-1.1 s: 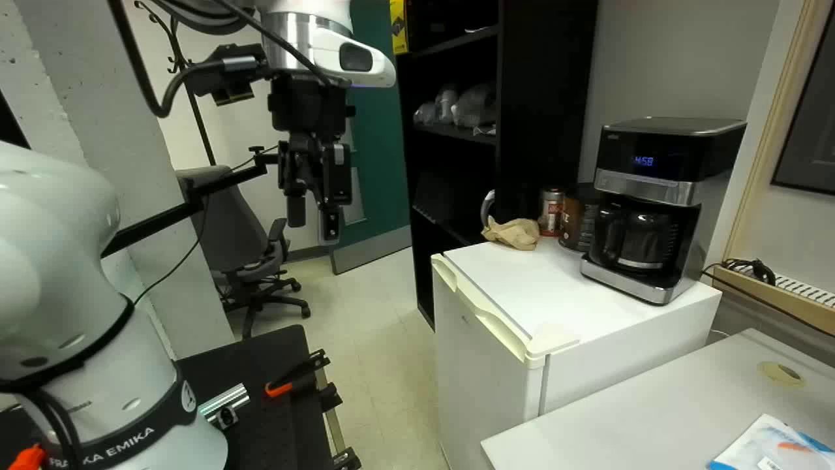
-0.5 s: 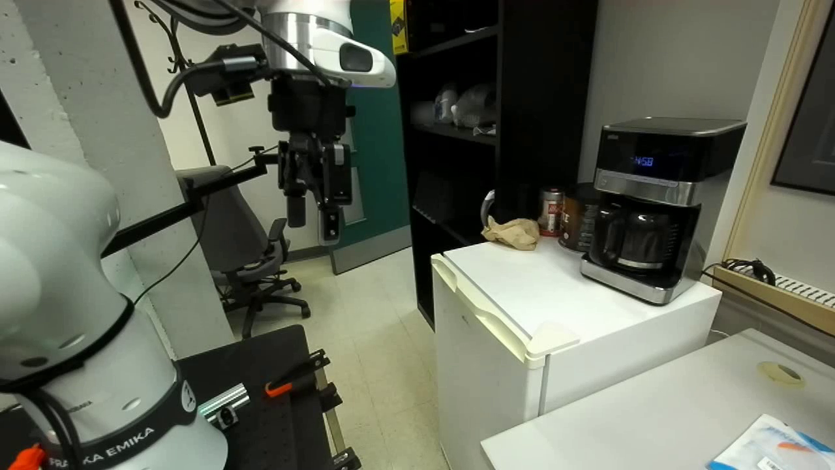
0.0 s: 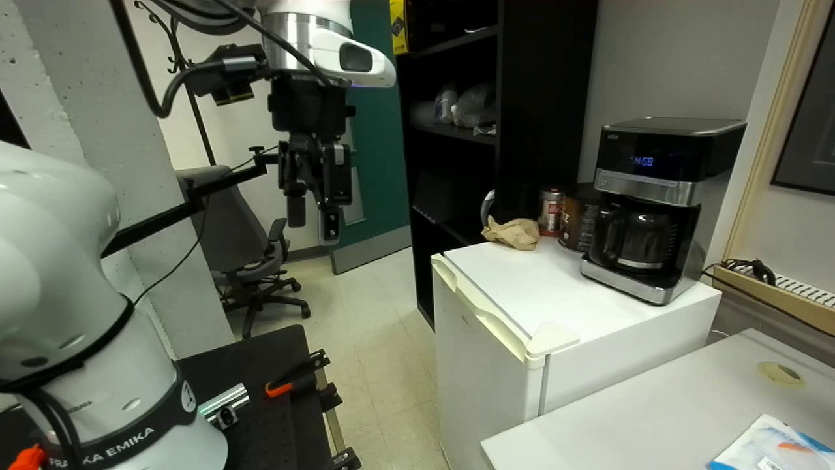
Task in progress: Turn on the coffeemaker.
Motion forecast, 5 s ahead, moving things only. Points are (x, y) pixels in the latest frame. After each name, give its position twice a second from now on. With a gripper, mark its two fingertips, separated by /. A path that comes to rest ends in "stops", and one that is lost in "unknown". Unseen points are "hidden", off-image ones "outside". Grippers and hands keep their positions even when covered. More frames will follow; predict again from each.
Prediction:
gripper: (330, 244)/(301, 229) (336, 243)/(306, 228) (409, 227)/(370, 221) (517, 201)/(478, 207) (569, 190)/(559, 192) (583, 189)/(582, 189) (589, 189)/(589, 189) (602, 186)/(601, 186) stops

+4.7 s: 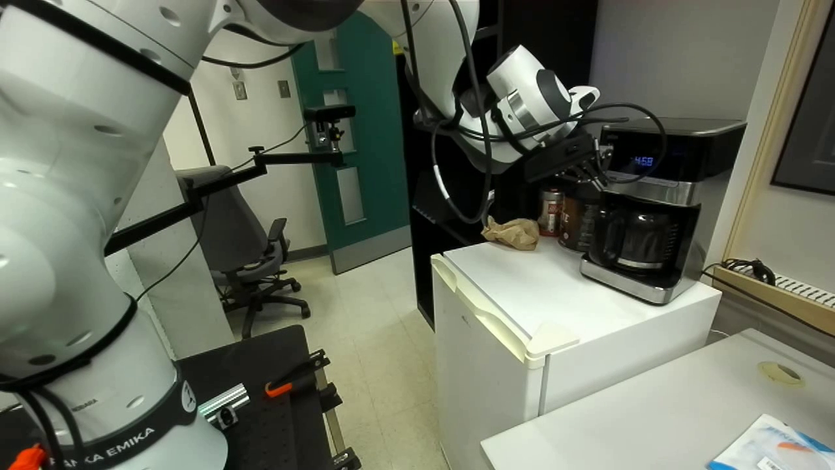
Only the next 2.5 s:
gripper: (606, 186)/(605, 186) (605, 186)/(604, 187) (604, 186)/(604, 186) (600, 184)/(600, 185) (584, 200)/(583, 201) (542, 214)/(541, 214)

